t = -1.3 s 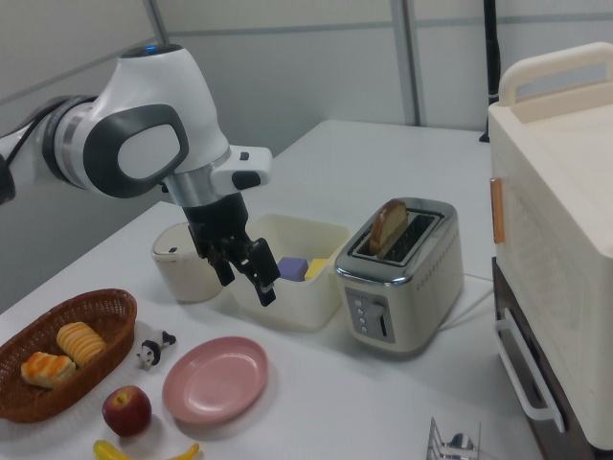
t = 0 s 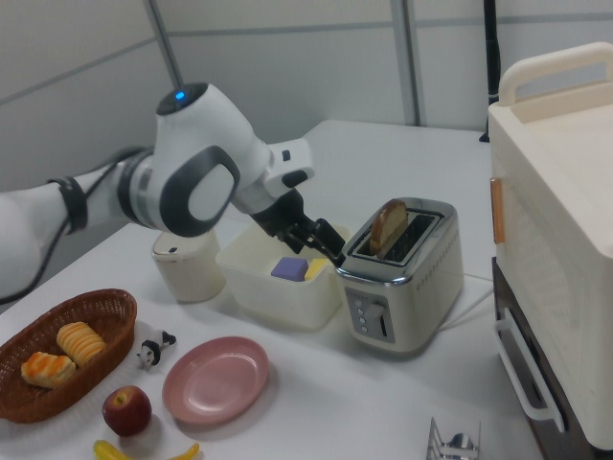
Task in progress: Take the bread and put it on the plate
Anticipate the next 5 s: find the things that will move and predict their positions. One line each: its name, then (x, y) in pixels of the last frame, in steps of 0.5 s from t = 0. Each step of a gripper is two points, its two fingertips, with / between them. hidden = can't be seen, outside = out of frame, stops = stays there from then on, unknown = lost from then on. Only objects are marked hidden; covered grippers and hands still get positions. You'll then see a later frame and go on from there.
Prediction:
slice of toast bread: (389, 245) (389, 245) (389, 245) (389, 233) (389, 212) (347, 231) (292, 263) (237, 295) (178, 335) (195, 357) (219, 377)
gripper: (340, 262)/(303, 250) (367, 250)/(332, 240) (386, 242)/(358, 235) (383, 239)/(371, 236) (380, 210)/(376, 209) (370, 166)/(366, 165) (321, 199)/(317, 198) (239, 272)/(235, 271) (179, 313)/(173, 312) (202, 332)/(177, 332) (259, 323)/(215, 320)

